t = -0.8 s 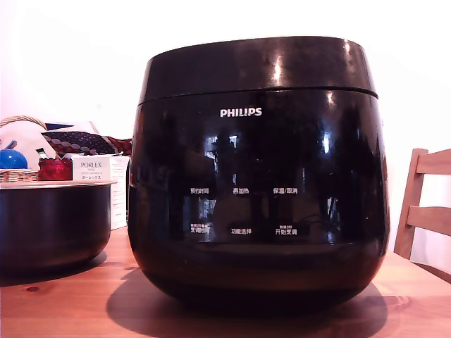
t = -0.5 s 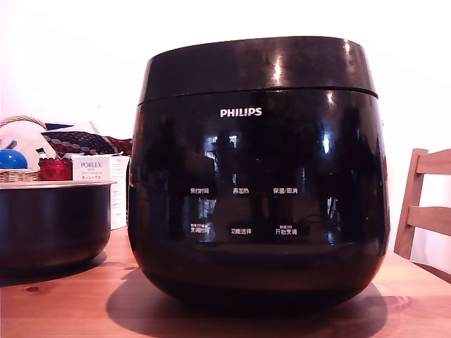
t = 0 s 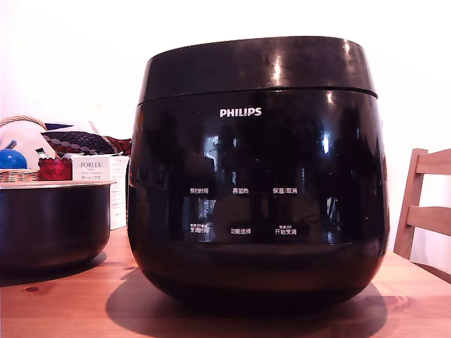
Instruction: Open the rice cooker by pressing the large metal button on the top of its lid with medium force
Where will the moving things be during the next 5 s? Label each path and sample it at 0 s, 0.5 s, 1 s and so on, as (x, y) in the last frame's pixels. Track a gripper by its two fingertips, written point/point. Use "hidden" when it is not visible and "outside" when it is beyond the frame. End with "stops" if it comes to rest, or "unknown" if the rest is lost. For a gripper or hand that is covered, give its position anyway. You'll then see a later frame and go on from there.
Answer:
black rice cooker lid: (259, 68) (259, 68) (259, 68) (259, 68) (259, 68) (259, 68) (259, 68) (259, 69) (258, 61) (258, 50) (257, 42)
black robot gripper: outside outside outside outside outside (271, 30)/(266, 33) (265, 43)/(261, 45) (265, 49)/(261, 51) (227, 40)/(223, 43) (179, 29)/(175, 31) (140, 20)/(137, 23)

